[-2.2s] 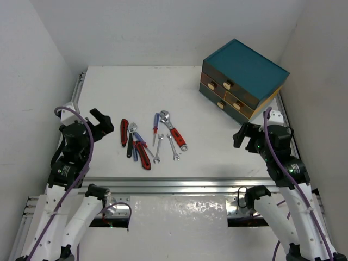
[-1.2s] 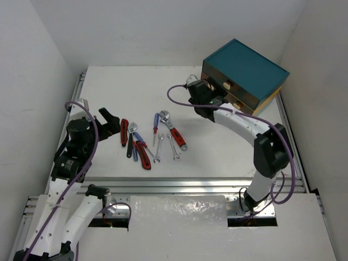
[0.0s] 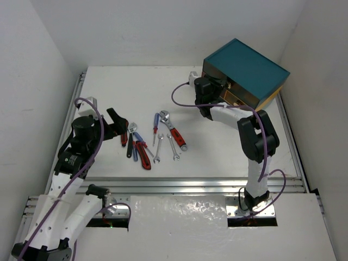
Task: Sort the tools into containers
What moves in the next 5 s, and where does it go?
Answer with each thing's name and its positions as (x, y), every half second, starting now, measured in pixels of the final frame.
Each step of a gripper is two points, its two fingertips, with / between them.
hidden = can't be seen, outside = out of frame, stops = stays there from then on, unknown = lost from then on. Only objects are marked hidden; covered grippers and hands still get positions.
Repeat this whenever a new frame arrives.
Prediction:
wide transparent drawer: (239, 77) (239, 77) (236, 80) (234, 83) (228, 87) (220, 94) stops
blue-handled screwdriver: (156, 127) (156, 127) (156, 127) (156, 127) (156, 127) (156, 127) (156, 127) (154, 125) (152, 124) hidden (205, 93)
robot's left gripper: (106, 125)/(125, 120) (106, 125)/(125, 120) (106, 125)/(125, 120) (105, 125)/(124, 120) (103, 125)/(122, 119) (101, 126)/(119, 120) (98, 127)/(117, 119) (98, 126)/(117, 119) (98, 127)/(117, 119) (112, 129)/(129, 119) (128, 134)/(143, 126)
robot's right gripper: (223, 85)/(226, 80) (224, 83)/(225, 81) (219, 87)/(221, 85) (207, 96)/(212, 93) (192, 104)/(205, 99) (172, 118)/(184, 112) (155, 129)/(162, 126) (154, 128)/(156, 127) (154, 113)/(156, 111) (217, 73)/(220, 71) (206, 85)/(223, 77)

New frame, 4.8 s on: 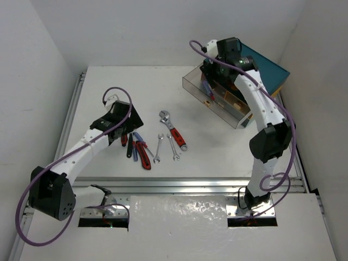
blue-handled screwdriver: (209, 91) (199, 95) stops
blue-handled screwdriver: (143, 143) (143, 143) (146, 142) (160, 138) (175, 134) (187, 114) (211, 90) (219, 94) hidden hidden hidden
robot's left gripper: (122, 132)/(139, 123) (136, 134)/(142, 131) (140, 137)/(143, 135) (159, 131)/(161, 130) (175, 129)/(177, 128) (161, 121)/(175, 113) (116, 138)/(132, 127) (120, 145)/(133, 137) (130, 149)/(136, 146) (133, 146)/(137, 145) (138, 145)/(141, 143)
robot's right gripper: (212, 82)/(227, 72) (200, 115)/(214, 108) (198, 123)/(211, 117) (177, 141)/(190, 136) (172, 134)/(177, 134) (178, 126)/(179, 126) (220, 79)/(228, 74) (209, 97)/(221, 91) (194, 120)/(204, 114) (192, 122)/(201, 116) (187, 124)/(197, 118)

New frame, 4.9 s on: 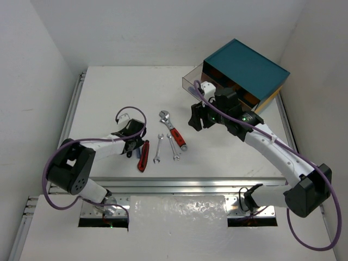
wide transparent drawer: (220, 94) (220, 94) (220, 94) (220, 94) (220, 94) (220, 94) (220, 94) (232, 83) (238, 78) stops
blue-handled screwdriver: (138, 146) (141, 146) (155, 139) (165, 136) hidden (220, 95) hidden hidden hidden hidden hidden
robot's left gripper: (137, 145)/(140, 143) (141, 144)/(143, 143) (160, 132)/(162, 131) (165, 130)/(166, 129) (137, 116)/(152, 108) (122, 137)/(142, 135) (119, 136)/(139, 133) (120, 136)/(140, 134) (139, 135)/(156, 130) (198, 101)/(208, 92) (213, 88)/(218, 82)
robot's right gripper: (189, 123)/(198, 117) (181, 132)/(190, 126) (165, 145)/(174, 141) (161, 138)/(162, 138) (189, 101)/(191, 99) (214, 88)/(224, 80) (199, 106)/(199, 106) (226, 90)/(226, 90) (217, 97)/(228, 92) (220, 122)/(238, 117) (217, 147)/(231, 138)

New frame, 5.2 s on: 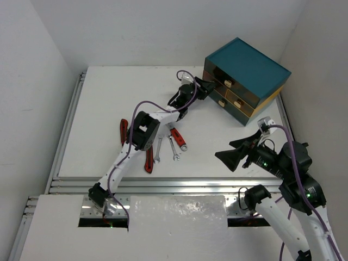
small transparent drawer: (216, 83) (212, 84) (202, 87) stops
robot's left gripper: (213, 86)/(215, 82) (208, 88)/(209, 86) (186, 94)/(191, 85) (146, 79)/(157, 66) (108, 126)/(126, 119) (107, 128)/(125, 125) stops
robot's right gripper: (216, 152)/(228, 143) (213, 154)/(225, 144) (209, 152)/(221, 144) (184, 155)/(198, 150) (167, 151)/(173, 147) (167, 147)/(172, 145) (171, 146)/(177, 143) (173, 145)/(178, 142) (173, 145)/(178, 142) (167, 145)/(172, 142) (170, 142)/(175, 139)

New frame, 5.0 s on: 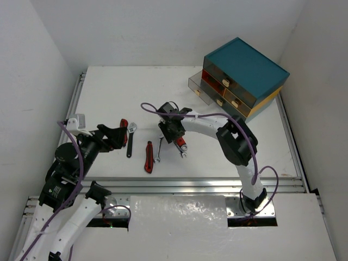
small silver open-end wrench: (177, 146) (177, 146) (177, 146) (177, 146) (177, 146) (177, 146) (177, 146) (179, 138) (181, 130) (202, 76) (207, 81)
robot's right gripper: (170, 142)/(175, 139) (170, 142)/(176, 138) (171, 142)/(176, 139) (171, 143)/(176, 140) (173, 150)/(179, 146) (172, 149)/(178, 145) (174, 143)/(175, 143) (177, 150)/(177, 150) (176, 132)/(176, 132) (199, 60)/(199, 60) (204, 72)/(205, 72)

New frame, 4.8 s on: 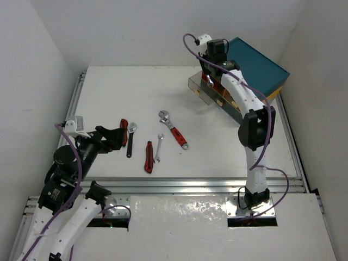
small silver open-end wrench: (208, 77) (205, 89) stops
small silver open-end wrench: (159, 148) (159, 148) (159, 148) (159, 148) (161, 152) (165, 152) (177, 142) (193, 109) (203, 88) stops
robot's left gripper: (107, 129)/(124, 127) (114, 128)/(132, 125) (152, 144)/(165, 142) (158, 142)/(167, 142) (164, 143)/(165, 143) (164, 146)/(165, 146) (173, 141)/(174, 141) (144, 127)/(162, 122) (113, 133)/(134, 131) stops
robot's right gripper: (205, 66)/(205, 66) (203, 84)/(214, 80) (199, 116)/(211, 112) (200, 130)/(212, 126) (196, 133)/(211, 128) (181, 157)/(193, 153) (168, 154)/(171, 152) (179, 121)/(179, 121) (201, 75)/(201, 75) (199, 81)/(207, 77) (195, 85)/(195, 85)

